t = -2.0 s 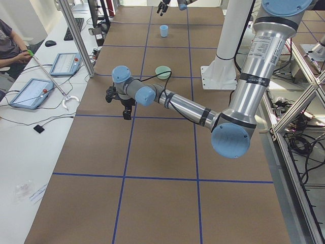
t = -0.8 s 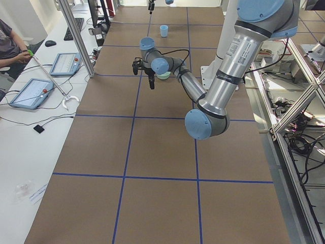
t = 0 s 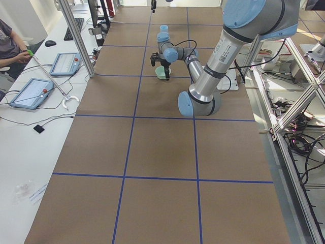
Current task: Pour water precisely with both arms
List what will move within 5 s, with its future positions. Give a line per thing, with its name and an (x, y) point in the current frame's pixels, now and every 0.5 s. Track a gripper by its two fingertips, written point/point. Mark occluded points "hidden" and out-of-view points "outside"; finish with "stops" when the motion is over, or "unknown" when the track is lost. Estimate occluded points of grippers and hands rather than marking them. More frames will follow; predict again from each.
pale green bowl: (163, 73) (163, 73) (163, 73) (163, 73) (164, 73) (164, 72) (160, 69) (156, 71) (153, 90) (151, 110) (150, 127)
robot's left gripper: (168, 80)/(167, 72) (166, 83)/(166, 75) (166, 81)/(165, 74) (165, 80)/(165, 75) (165, 78)/(165, 77) (165, 77)/(165, 76) (162, 72)/(162, 72) (156, 73)/(156, 73) (151, 91)/(151, 91) (147, 115)/(147, 115) (146, 134)/(146, 134)

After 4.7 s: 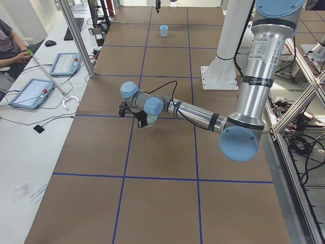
pale green bowl: (149, 119) (150, 133) (151, 139) (151, 142) stops
robot's left gripper: (146, 125)/(146, 125) (147, 140)/(147, 140) (149, 145)/(149, 145) (149, 149)/(150, 148) (146, 151)/(148, 142) (134, 150)/(138, 135) (125, 163)/(130, 146) (129, 169)/(132, 151) (131, 175)/(134, 156) stops
robot's right gripper: (158, 13)/(157, 10) (158, 13)/(157, 10) (158, 13)/(157, 10) (158, 13)/(157, 10) (158, 12)/(156, 9) (156, 12)/(155, 9) (155, 8)/(154, 4) (157, 5)/(156, 1) stops

